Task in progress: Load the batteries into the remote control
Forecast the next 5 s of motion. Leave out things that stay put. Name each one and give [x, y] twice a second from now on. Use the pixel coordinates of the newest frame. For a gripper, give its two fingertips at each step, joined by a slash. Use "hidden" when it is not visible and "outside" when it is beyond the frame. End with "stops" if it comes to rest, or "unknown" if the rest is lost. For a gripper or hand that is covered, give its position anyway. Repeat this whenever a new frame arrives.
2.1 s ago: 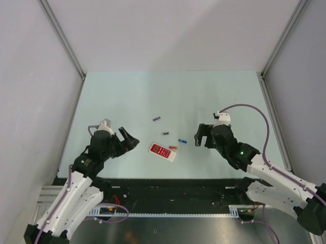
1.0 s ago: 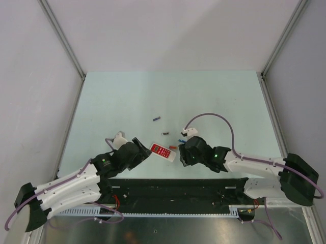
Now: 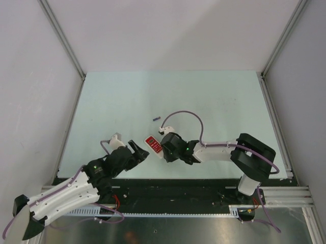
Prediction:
white remote control with red keypad: [155, 147] [152, 142] [152, 142] [152, 142] [151, 143] [150, 144] [152, 140] [158, 132] [158, 129] [161, 123] [163, 124]
robot's left gripper: [137, 160]/[147, 153] [130, 156]/[144, 147] [141, 143]/[155, 136] [145, 145]/[158, 138] [145, 146]/[156, 139] [143, 145]/[152, 138] [145, 144]/[152, 139] [155, 127]/[162, 123] [153, 123]/[159, 124] [160, 115]/[162, 121] [163, 117]/[163, 123]
robot's right gripper: [165, 157]/[167, 156] [161, 153]/[170, 149] [174, 149]/[187, 144] [181, 149]/[195, 145] [183, 152]/[197, 148] [182, 153]/[196, 149] [182, 153]/[196, 149] [186, 141]/[200, 139] [176, 141]/[185, 139] [170, 138]/[173, 132] [166, 140]/[167, 131]

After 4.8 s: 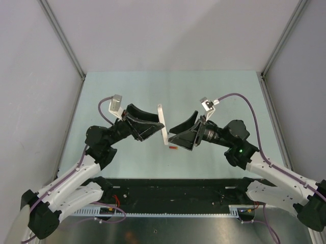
white remote control with red keypad: [163, 125] [162, 124] [162, 125] [165, 128] [165, 130] [165, 133] [165, 133] [164, 134] [164, 134] [161, 136] [157, 132]
robot's left gripper: [163, 116]/[163, 123] [163, 117]/[163, 123] [163, 118]/[163, 124] [160, 118]/[161, 123] [159, 123]/[164, 127] [159, 132]/[166, 132] [164, 134]/[170, 132] [166, 131]/[168, 130] [167, 130]/[169, 129] [165, 132]/[166, 132] [159, 126]/[159, 125]
robot's right gripper: [169, 138]/[170, 130] [164, 140]/[165, 133] [162, 141]/[163, 135] [166, 143]/[172, 136] [167, 147]/[176, 141] [167, 146]/[177, 140] [167, 146]/[177, 140] [166, 147]/[176, 141] [165, 147]/[175, 141] [164, 149]/[181, 139] [178, 138]/[191, 137]

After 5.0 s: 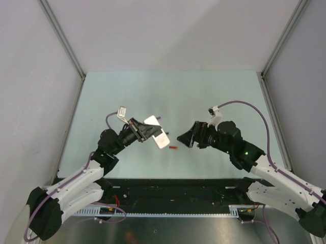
white remote control with red keypad: [157, 132] [159, 134] [160, 135] [160, 135] [160, 135] [160, 136] [159, 136] [159, 135] [157, 130] [155, 125] [154, 124]
robot's left gripper: [160, 126]/[160, 126] [164, 130]/[164, 129] [164, 130]/[164, 130] [164, 130]/[165, 130] [164, 131]/[165, 130] [164, 130]/[164, 130] [163, 130]/[164, 130] [163, 130]/[163, 129] [160, 125]/[161, 124] [158, 118]/[158, 117] [157, 117]/[157, 117]
robot's right gripper: [177, 138]/[189, 137] [167, 143]/[173, 142] [163, 145]/[167, 144] [162, 143]/[165, 143] [162, 144]/[164, 144] [162, 145]/[164, 144] [161, 145]/[163, 144] [161, 145]/[163, 144] [161, 149]/[164, 147] [159, 148]/[166, 147] [160, 135]/[165, 137]

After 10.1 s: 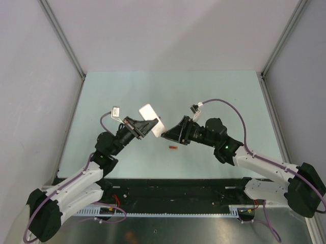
white remote control with red keypad: [152, 120] [154, 123] [153, 123] [152, 122] [152, 121] [152, 121] [153, 121] [153, 119] [148, 111] [154, 116] [154, 119]
robot's left gripper: [156, 120]/[156, 120] [157, 123]/[158, 123] [157, 123]/[158, 123] [155, 122]/[156, 122] [155, 121]/[156, 121] [156, 121]/[157, 121] [155, 120]/[156, 120] [155, 120]/[156, 120] [150, 110]/[151, 110] [158, 117]/[159, 117] [157, 119]/[158, 119]
robot's right gripper: [161, 135]/[165, 137] [159, 135]/[163, 137] [159, 133]/[161, 135] [158, 132]/[160, 133] [158, 131]/[160, 133] [159, 132]/[161, 133] [159, 132]/[161, 134] [159, 132]/[162, 134] [162, 141]/[166, 142] [161, 136]/[171, 135] [160, 135]/[170, 137]

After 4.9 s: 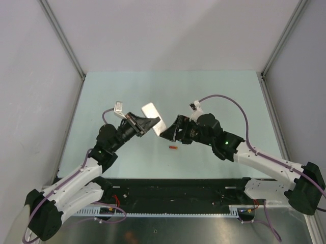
white remote control with red keypad: [154, 119] [154, 119] [153, 119] [153, 119] [152, 119] [153, 120] [154, 122] [156, 124] [148, 116] [140, 115] [139, 115]
robot's left gripper: [157, 119]/[158, 119] [157, 120]/[158, 119] [157, 120]/[158, 119] [156, 120]/[157, 119] [156, 120]/[156, 120] [156, 120]/[156, 120] [157, 122]/[158, 122] [159, 124]/[159, 124] [151, 117]/[151, 116] [142, 114]/[142, 113] [143, 115]/[144, 115]
robot's right gripper: [161, 135]/[171, 136] [158, 128]/[163, 130] [159, 129]/[162, 131] [157, 128]/[161, 130] [157, 128]/[159, 129] [157, 130]/[159, 131] [158, 135]/[161, 135] [160, 139]/[163, 137] [164, 147]/[171, 145] [162, 135]/[168, 138] [155, 121]/[158, 124]

